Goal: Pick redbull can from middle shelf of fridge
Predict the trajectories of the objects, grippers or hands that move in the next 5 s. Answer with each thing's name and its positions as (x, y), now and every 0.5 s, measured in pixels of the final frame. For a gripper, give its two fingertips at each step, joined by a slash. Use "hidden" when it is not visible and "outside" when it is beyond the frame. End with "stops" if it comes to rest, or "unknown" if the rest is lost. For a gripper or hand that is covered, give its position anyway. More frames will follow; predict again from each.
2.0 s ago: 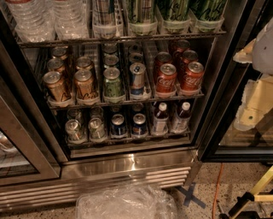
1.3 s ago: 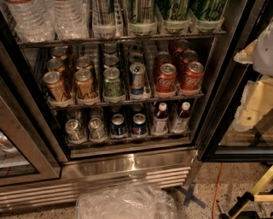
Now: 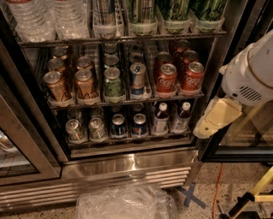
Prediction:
robot gripper with yellow fingers: (196, 135)/(220, 71) (181, 129)/(210, 75) (162, 120)/(196, 76) (151, 118)/(185, 76) (145, 118)/(179, 75) (143, 125)/(176, 85) (135, 138)/(165, 103) (128, 140)/(161, 105) (128, 139)/(162, 105) (129, 130)/(166, 107) (129, 123)/(169, 106)

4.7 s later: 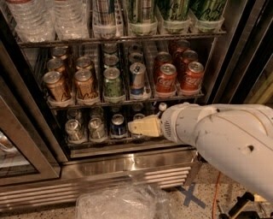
robot gripper with yellow fingers: (129, 127)/(168, 108) (129, 121)/(169, 105) (129, 115)/(170, 103) (128, 108)/(176, 94) (120, 98)/(177, 82) (112, 98)/(168, 80) (110, 99)/(164, 81) (109, 100)/(162, 81) (108, 99)/(160, 80) (108, 95)/(156, 80) (106, 95)/(154, 79)

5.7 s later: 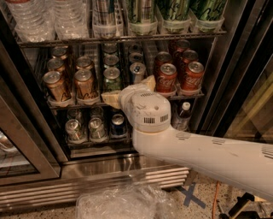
robot gripper with yellow fingers: (102, 96)/(153, 76) (103, 97)/(154, 76) (104, 98)/(155, 76) (105, 98)/(155, 77) (109, 97)/(154, 78) (114, 94)/(151, 79) (117, 92)/(152, 78) (118, 90)/(151, 77) (118, 89)/(151, 77) (118, 85)/(150, 74) (119, 84)/(150, 73)

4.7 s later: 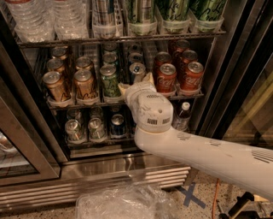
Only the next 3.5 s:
silver and blue Red Bull can: (137, 80) (137, 79) (136, 79) (136, 79) (137, 79) (139, 77) (141, 73) (143, 73)
robot gripper with yellow fingers: (119, 84)/(150, 73) (120, 83)/(149, 73) (125, 82)/(145, 74) (125, 82)/(145, 74) (126, 81)/(146, 74) (129, 79)/(149, 72) (130, 74)/(152, 67) (132, 73)/(154, 66)

